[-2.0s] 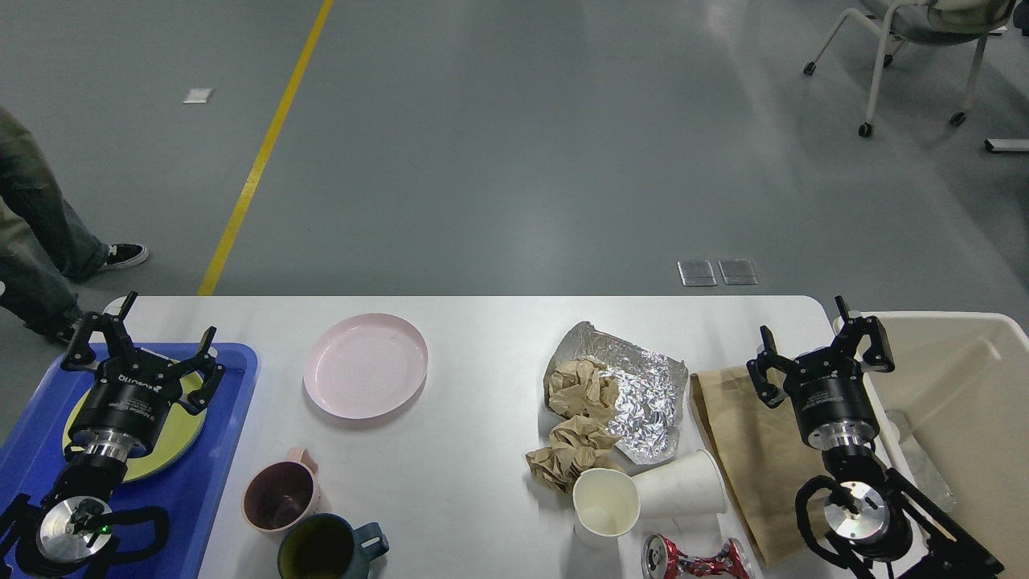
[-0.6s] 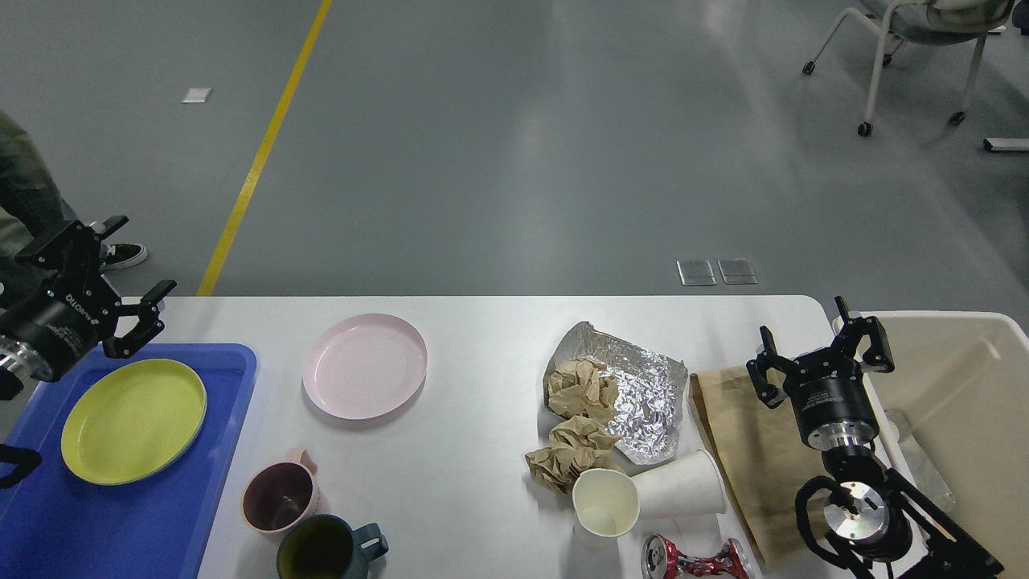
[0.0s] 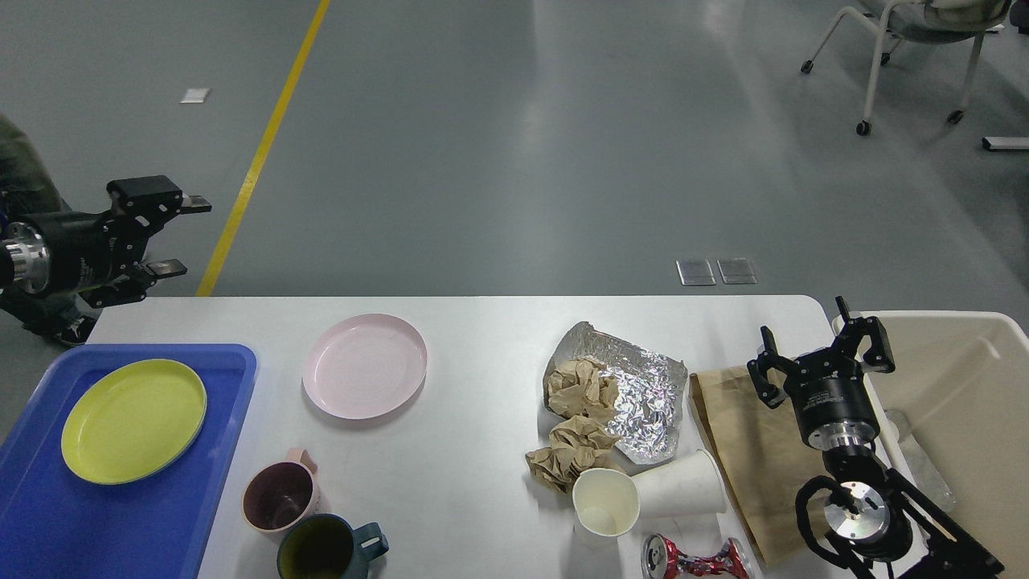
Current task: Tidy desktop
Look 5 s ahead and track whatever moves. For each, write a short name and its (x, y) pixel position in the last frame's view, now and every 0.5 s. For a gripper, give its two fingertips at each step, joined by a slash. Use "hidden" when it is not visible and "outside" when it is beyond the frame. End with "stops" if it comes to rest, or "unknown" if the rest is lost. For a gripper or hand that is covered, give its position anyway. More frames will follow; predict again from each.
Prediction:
pink mug: (281, 497) (281, 497) (281, 497) (281, 497) (281, 497) (281, 497) (281, 497) (281, 498) (281, 500) (272, 492) (242, 429)
robot's left gripper: (219, 200)/(186, 253) (283, 221)/(210, 227) (343, 274)/(257, 278) (294, 361)/(191, 359) (279, 388)/(182, 391) (244, 484)/(160, 500) (274, 498)/(202, 514) (267, 517)/(238, 523) (254, 522)/(254, 522) (240, 509)/(240, 509) (203, 441)/(203, 441)

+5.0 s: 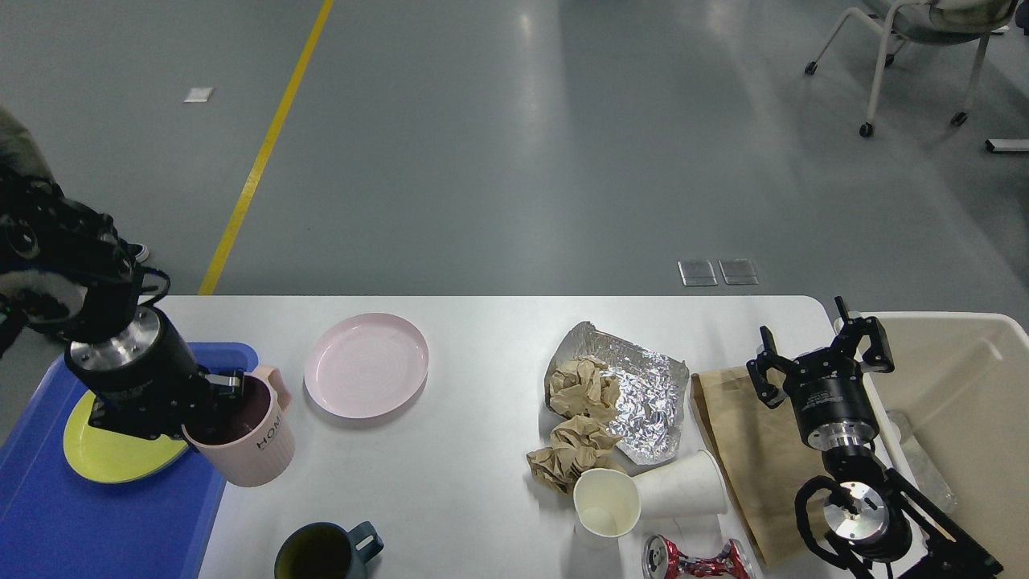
pink mug: (241, 428) (289, 386) (208, 354) (72, 430) (14, 523) (2, 532) (7, 536) (14, 539) stops
robot's left gripper: (202, 439)/(202, 439) (245, 396)/(245, 396) (142, 372)/(141, 372) (8, 462)/(6, 463) outside outside outside outside outside outside (113, 291)/outside

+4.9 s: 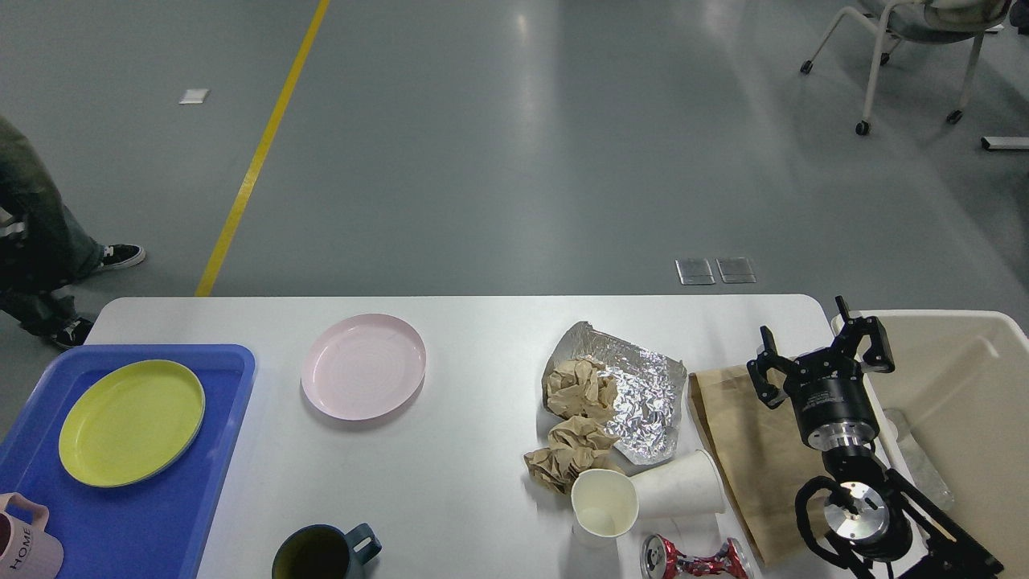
dark teal mug: (323, 556) (323, 556) (323, 556) (323, 556) (323, 556) (323, 556) (323, 556) (322, 558) (305, 531) (270, 427) (238, 355)
robot's left gripper: (65, 308)/outside (309, 271)/(196, 279) (322, 306)/(213, 313) (340, 428)/(252, 433) (319, 529)/(252, 525) (315, 561)/(254, 555) (309, 569)/(264, 566) (285, 572)/(285, 572) (278, 552)/(278, 552) (233, 428)/(233, 428) (203, 348)/(203, 348)

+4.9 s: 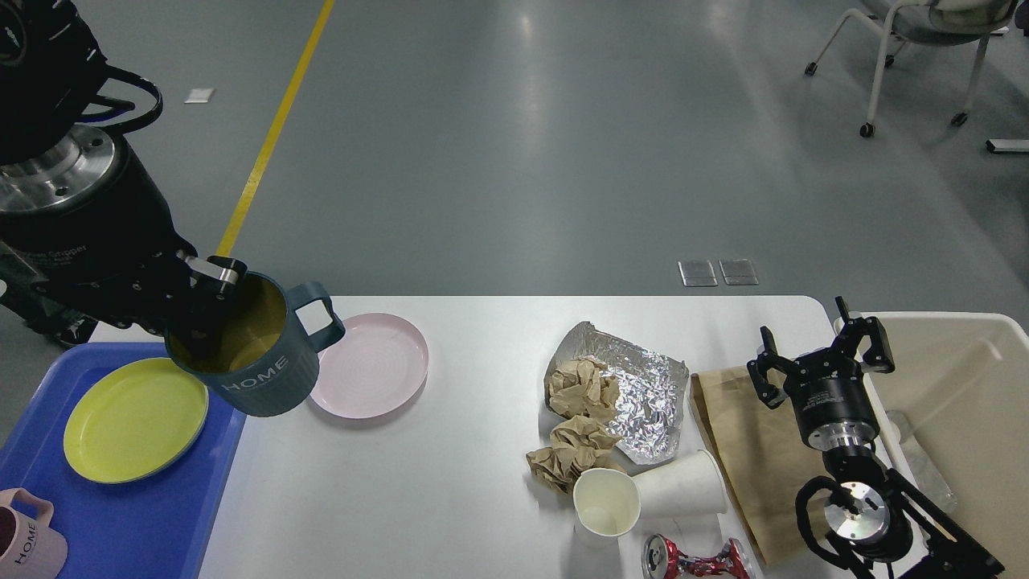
dark teal mug: (249, 344) (187, 407) (126, 469) (93, 512) (104, 524) (120, 515) stops
robot's left gripper: (201, 342)/(201, 342) (137, 405)/(137, 405) (56, 490)/(56, 490) (22, 532)/(22, 532) (50, 549)/(50, 549) (106, 522)/(22, 557) (101, 532)/(15, 568) (67, 426)/outside (239, 261)/(132, 266) (287, 260)/(182, 272) (272, 260)/(173, 280)

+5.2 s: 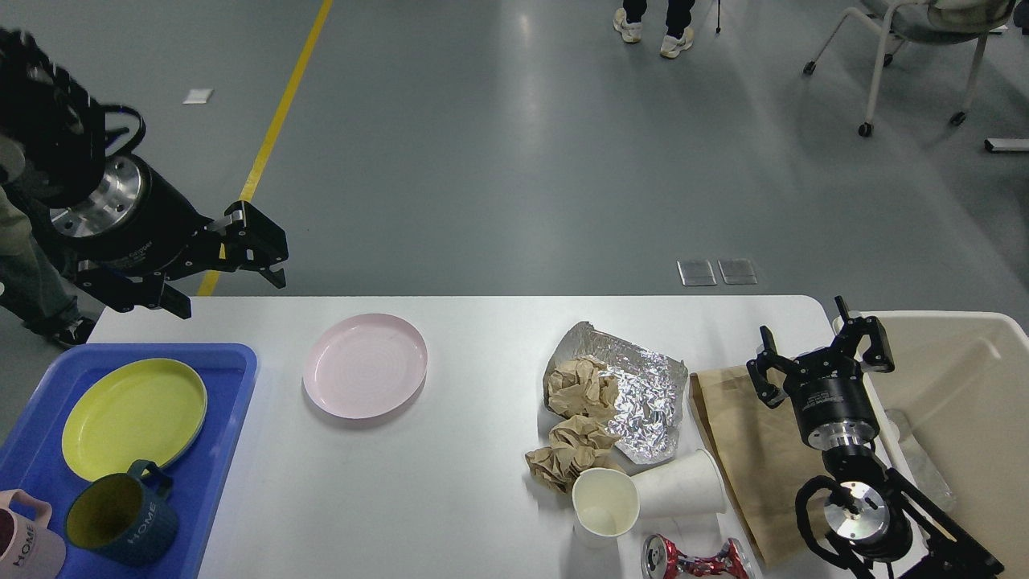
pink plate: (367, 367) (367, 367) (367, 367) (367, 367) (367, 367) (367, 367) (367, 367) (367, 367) (370, 368) (373, 370) (360, 306)
robot's left gripper: (276, 282)/(190, 307) (272, 346)/(215, 391) (296, 353)/(260, 405) (325, 366)/(293, 418) (338, 378)/(312, 413) (333, 385)/(313, 414) (331, 397)/(320, 414) (335, 415)/(332, 418) (343, 418)/(343, 418) (326, 418)/(326, 418) (291, 326)/(291, 326)

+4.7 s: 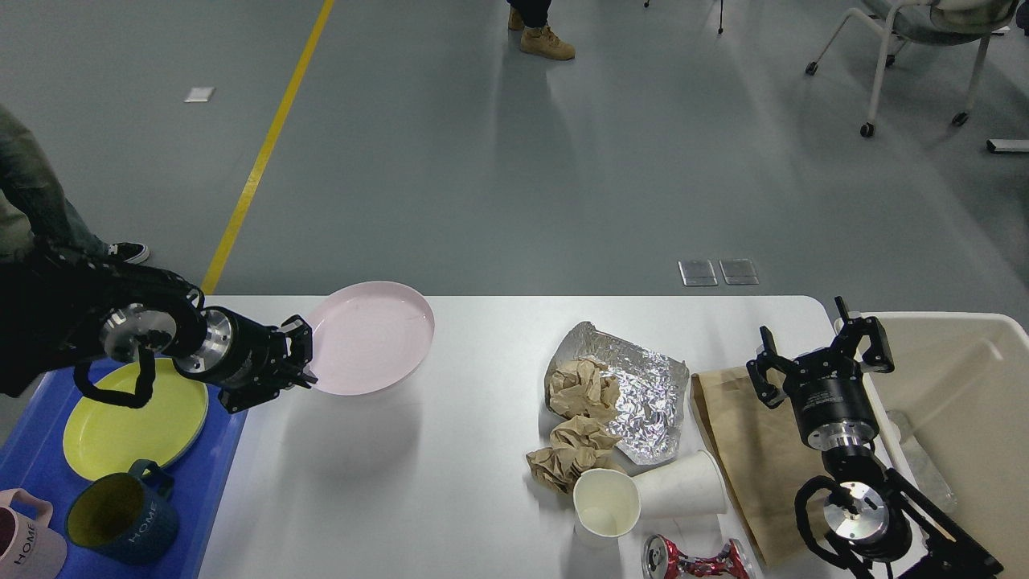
pink plate: (367, 338) (354, 275) (272, 273) (148, 309) (91, 363) (110, 385) (127, 405) (132, 415) stops
robot's left gripper: (308, 388)/(308, 388) (273, 280)/(273, 280) (238, 284)/(238, 284) (54, 352)/(54, 352) outside (34, 441)/(34, 441) (54, 448)/(47, 455) (55, 417)/(7, 457) (51, 376)/outside (77, 278)/(15, 327) (137, 118)/(139, 190)

